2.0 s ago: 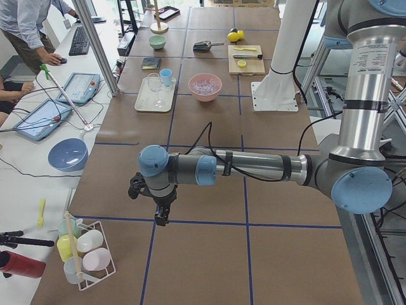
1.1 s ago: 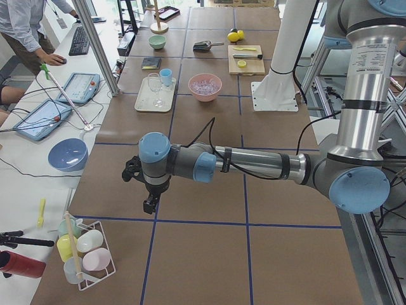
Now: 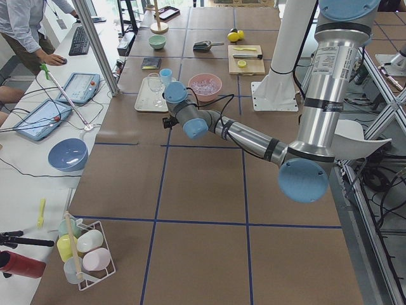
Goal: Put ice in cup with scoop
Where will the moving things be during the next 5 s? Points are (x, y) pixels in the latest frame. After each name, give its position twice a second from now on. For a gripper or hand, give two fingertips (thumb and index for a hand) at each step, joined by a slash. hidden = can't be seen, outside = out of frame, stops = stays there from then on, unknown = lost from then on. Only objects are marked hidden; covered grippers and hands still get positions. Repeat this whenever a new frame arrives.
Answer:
metal scoop: (206, 46) (206, 46) (206, 46) (206, 46) (206, 46) (205, 44) (205, 43) (204, 41) (197, 35) (191, 32) (188, 31)
standing person's right hand (as seen in image): (76, 18)/(80, 18) (76, 18)/(80, 18) (76, 18)/(80, 18) (76, 18)/(80, 18) (76, 18)/(80, 18) (76, 22)/(80, 21) (75, 26)/(81, 24) (74, 31)/(81, 28) stops
robot's left gripper: (171, 128)/(189, 123) (188, 112)/(205, 111) (197, 101)/(213, 101) (199, 102)/(214, 102) (199, 102)/(214, 102) (199, 102)/(214, 102) (199, 102)/(215, 102) (199, 103)/(214, 103) (197, 103)/(212, 103) stops
robot's right gripper: (196, 7)/(196, 4) (197, 12)/(197, 9) (202, 27)/(203, 23) (212, 42)/(213, 37) (216, 45)/(218, 39) (219, 49)/(221, 42) (220, 49)/(221, 47) (219, 45)/(219, 44) (212, 38)/(212, 36) (206, 36)/(206, 35) (200, 34)/(199, 32)

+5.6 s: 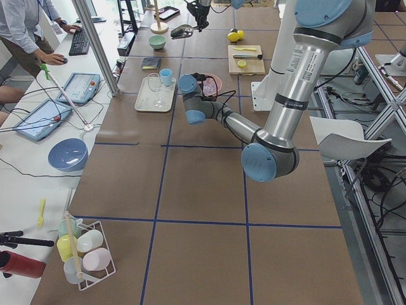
metal scoop: (185, 31) (197, 41) (201, 46) (204, 50) (206, 54) (205, 56) (203, 58) (203, 60) (205, 62) (208, 64) (209, 66)
standing person's left hand (as seen in image): (62, 57)/(66, 60) (62, 57)/(66, 60) (60, 55)/(65, 58) (59, 53)/(64, 56) (58, 51)/(62, 54) (64, 45)/(69, 47) (72, 37)/(78, 40) (76, 33)/(83, 36) (72, 35)/(79, 38) (67, 38)/(75, 41) (67, 40)/(74, 43)
robot's right gripper: (201, 32)/(199, 30) (209, 33)/(206, 32) (216, 39)/(213, 37) (217, 40)/(214, 39) (216, 41)/(213, 40) (213, 41)/(210, 40) (210, 41)/(207, 40) (210, 42)/(207, 42) (213, 43)/(209, 42) stops

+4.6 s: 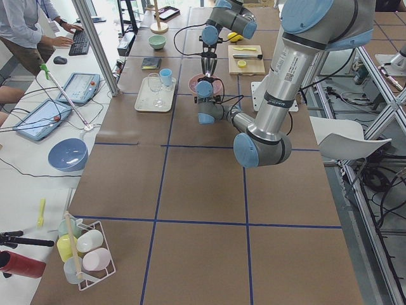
metal scoop: (209, 64) (209, 67) (209, 69) (209, 71) (209, 73) (207, 74) (206, 70) (206, 68) (207, 69) (206, 73) (204, 75)
standing person's left hand (as seen in image): (67, 38)/(74, 41) (67, 40)/(74, 43) (67, 42)/(74, 45) (68, 40)/(74, 43) (69, 37)/(76, 40) (77, 36)/(84, 39) (77, 36)/(84, 39) (77, 36)/(84, 39) (77, 36)/(84, 39) (75, 32)/(82, 36) (75, 32)/(82, 35)
robot's right gripper: (214, 41)/(211, 41) (213, 45)/(210, 44) (213, 47)/(210, 47) (214, 49)/(211, 48) (212, 52)/(209, 52) (211, 55)/(207, 55) (209, 57)/(206, 56) (210, 58)/(206, 57) (211, 57)/(208, 57) (210, 62)/(207, 61) (208, 67)/(205, 66)

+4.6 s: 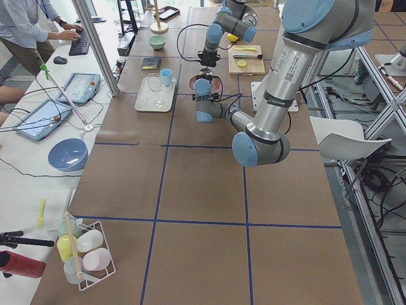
metal scoop: (206, 74) (204, 75) (202, 77) (200, 75) (198, 72) (192, 60) (184, 52) (176, 45) (175, 46) (177, 49) (177, 52)
standing person's left hand (as seen in image): (74, 32)/(81, 36) (76, 32)/(83, 35) (77, 32)/(84, 35) (76, 31)/(83, 35) (75, 31)/(82, 34) (74, 32)/(80, 36) (68, 42)/(74, 46) (63, 53)/(68, 57) (62, 56)/(66, 59) stops
robot's left gripper: (199, 99)/(213, 99) (197, 99)/(212, 99) (196, 99)/(211, 99) (195, 99)/(209, 99) (194, 100)/(209, 100) (186, 106)/(201, 105) (171, 118)/(187, 115) (158, 138)/(175, 133) (141, 148)/(158, 138) (142, 170)/(158, 155) (140, 173)/(156, 157)
robot's right gripper: (210, 63)/(207, 62) (207, 68)/(204, 67) (206, 71)/(202, 70) (204, 70)/(201, 70) (204, 65)/(201, 65) (200, 57)/(197, 56) (191, 45)/(188, 44) (189, 42)/(186, 41) (190, 41)/(188, 40) (194, 42)/(192, 40) (194, 46)/(191, 44)

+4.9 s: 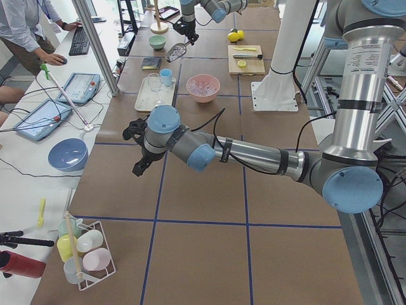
metal scoop: (178, 51) (177, 53) (176, 55) (176, 54) (177, 52) (178, 50) (179, 40) (181, 29) (185, 25) (190, 28) (198, 38)
standing person's left hand (as seen in image): (62, 57)/(66, 60) (62, 57)/(66, 60) (62, 57)/(66, 60) (62, 54)/(67, 57) (64, 48)/(70, 51) (66, 42)/(73, 45) stops
robot's left gripper: (140, 172)/(156, 157) (140, 174)/(156, 158) (140, 174)/(156, 158) (140, 174)/(156, 158) (140, 173)/(156, 157) (140, 174)/(156, 158) (141, 176)/(156, 160) (143, 180)/(158, 164) (150, 198)/(161, 179) (151, 203)/(161, 183) (151, 203)/(161, 183)
robot's right gripper: (194, 45)/(192, 43) (193, 47)/(191, 46) (192, 47)/(190, 45) (193, 45)/(192, 43) (195, 43)/(193, 41) (195, 41)/(194, 39) (195, 28)/(194, 26) (196, 24)/(195, 22) (203, 25)/(202, 23) (206, 32)/(206, 30) (215, 44)/(215, 42)

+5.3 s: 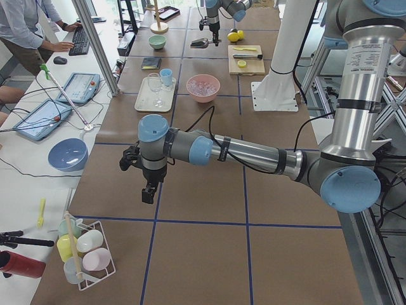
standing person's left hand (as seen in image): (67, 43)/(74, 45) (67, 43)/(75, 45) (70, 41)/(78, 44) (73, 39)/(81, 42) (77, 37)/(84, 40) stops
robot's left gripper: (150, 202)/(160, 182) (149, 200)/(159, 181) (147, 198)/(158, 179) (146, 197)/(157, 178) (145, 190)/(155, 171) (157, 205)/(168, 185) (168, 223)/(178, 202) (171, 228)/(180, 206) stops
robot's right gripper: (218, 46)/(218, 44) (221, 48)/(221, 46) (222, 49)/(222, 47) (220, 50)/(221, 42) (208, 36)/(209, 29) (201, 22)/(201, 16) (200, 13)/(199, 8) (198, 13)/(198, 8) (197, 4)/outside (200, 3)/outside (202, 4)/outside

